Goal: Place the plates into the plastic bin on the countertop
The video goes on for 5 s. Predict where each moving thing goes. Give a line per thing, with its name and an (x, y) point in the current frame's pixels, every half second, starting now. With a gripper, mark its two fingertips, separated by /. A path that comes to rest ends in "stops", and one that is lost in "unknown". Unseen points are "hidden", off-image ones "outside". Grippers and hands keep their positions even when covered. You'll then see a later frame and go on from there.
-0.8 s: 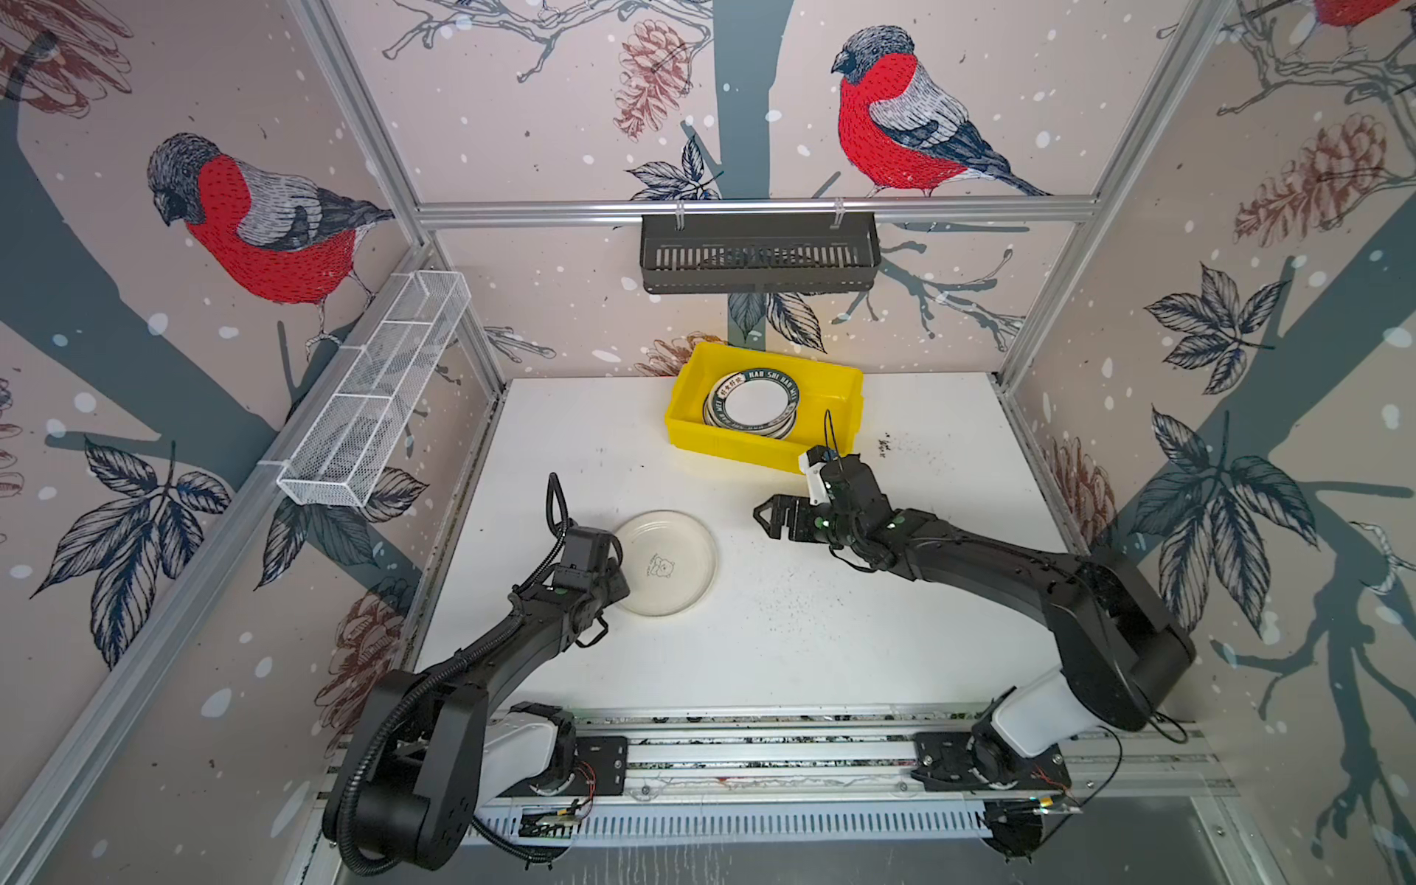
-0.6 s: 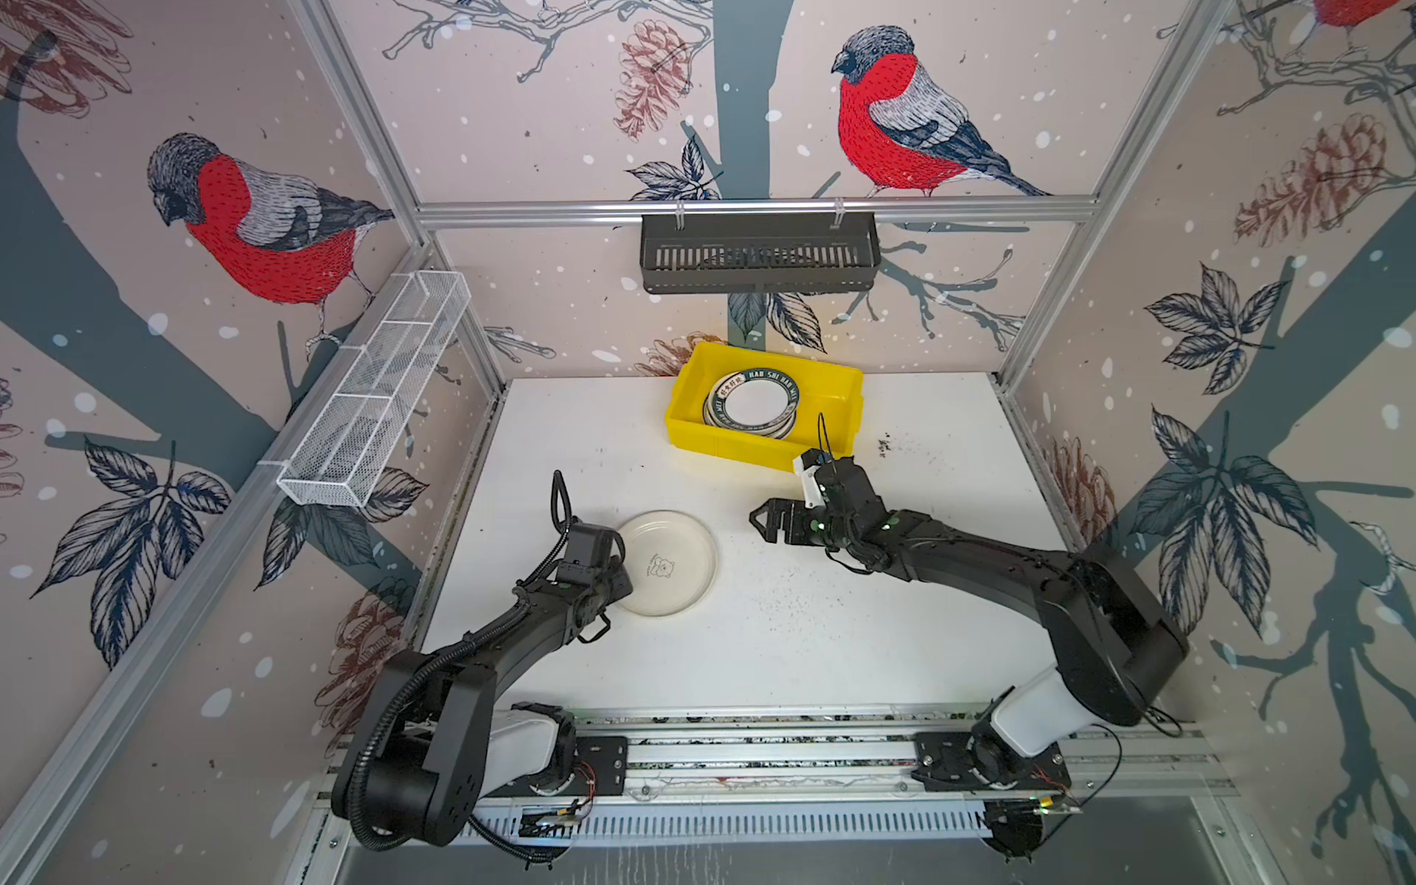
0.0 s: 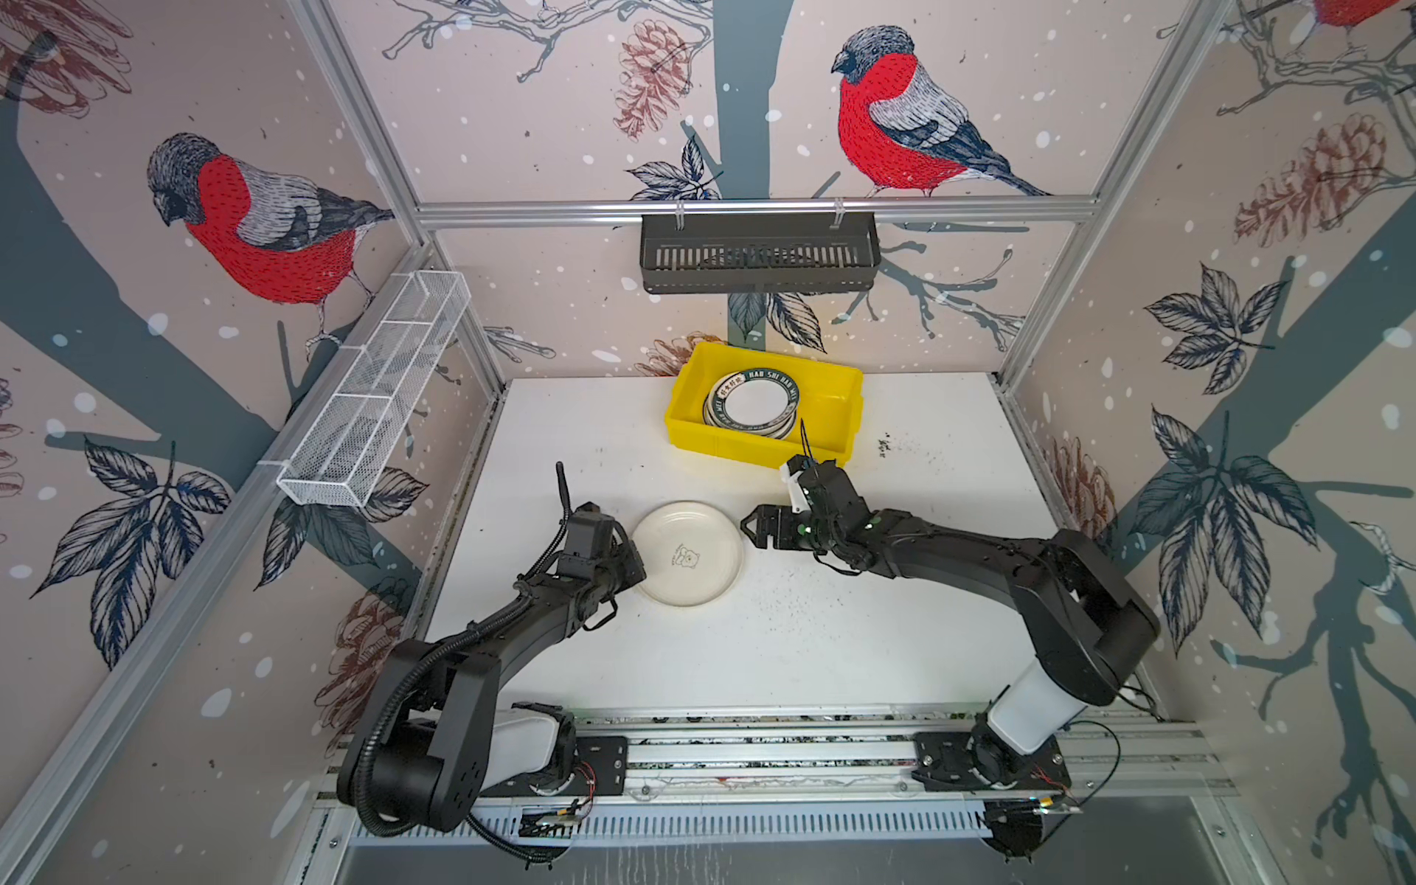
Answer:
cream plate: (686, 553) (700, 539) (708, 529) (715, 520) (754, 429) (767, 386) (757, 390) stops
robot's left gripper: (634, 563)/(637, 562) (650, 549)/(653, 548) (660, 547)/(662, 546) (637, 531)/(677, 514) (613, 518)/(656, 503) (612, 528)/(656, 511) (602, 520)/(648, 503) (598, 524)/(645, 507) (572, 506)/(623, 488) (543, 511)/(597, 493) (545, 514)/(600, 502)
robot's right gripper: (741, 525)/(781, 527) (750, 519)/(774, 520) (756, 521)/(758, 521) (762, 504)/(765, 504) (808, 413)/(811, 415) (811, 387)/(815, 388) (789, 380)/(811, 389) (775, 378)/(812, 392) (804, 364)/(851, 376) (927, 450)/(983, 475) (993, 502)/(1049, 543)

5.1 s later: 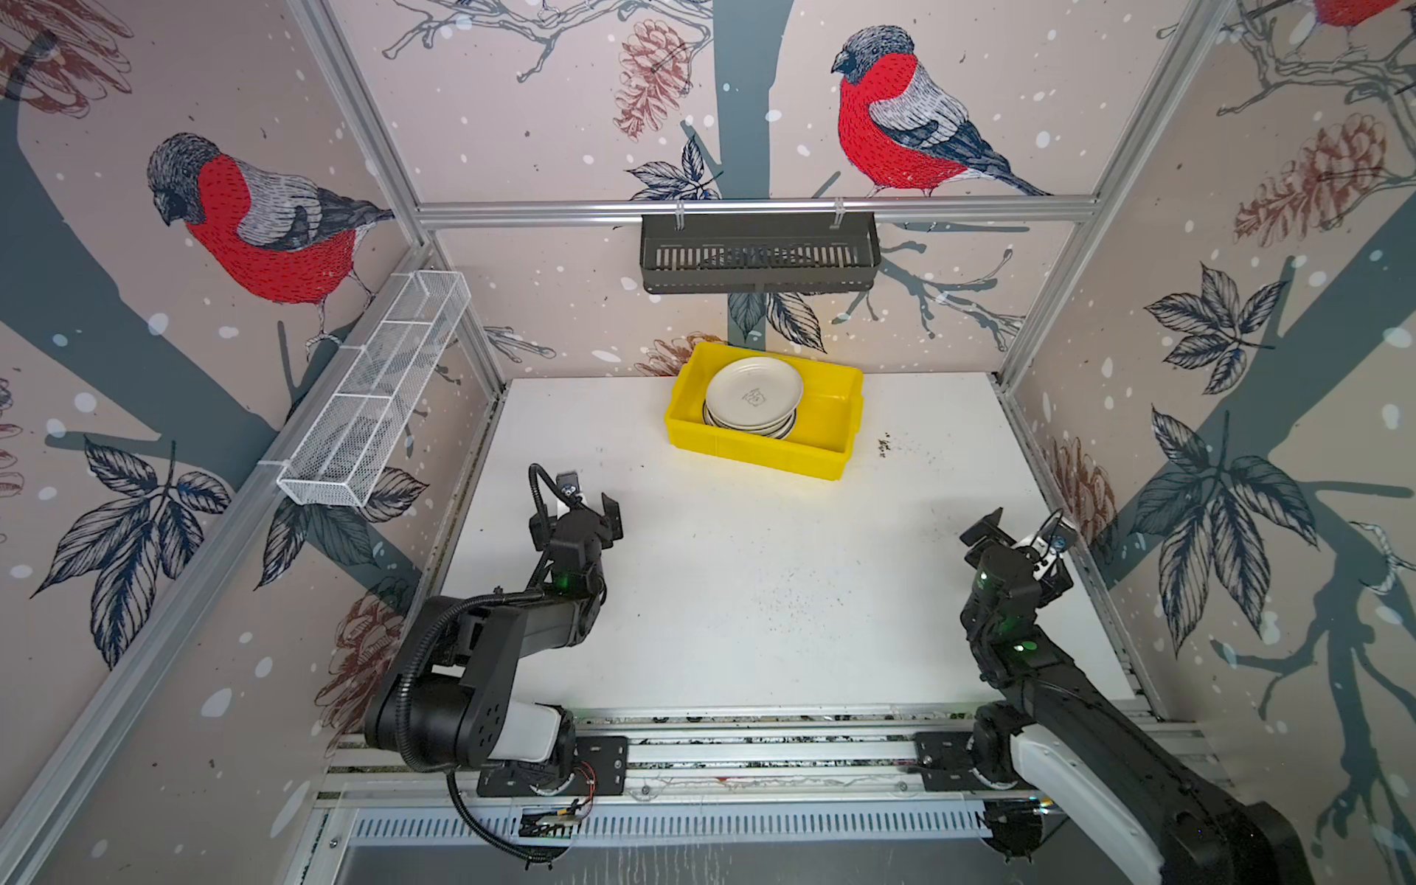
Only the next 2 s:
robot's right gripper: (999, 511)/(1054, 552) (989, 490)/(1041, 526) (962, 475)/(1016, 501) (957, 479)/(1013, 501) (961, 490)/(1017, 513)

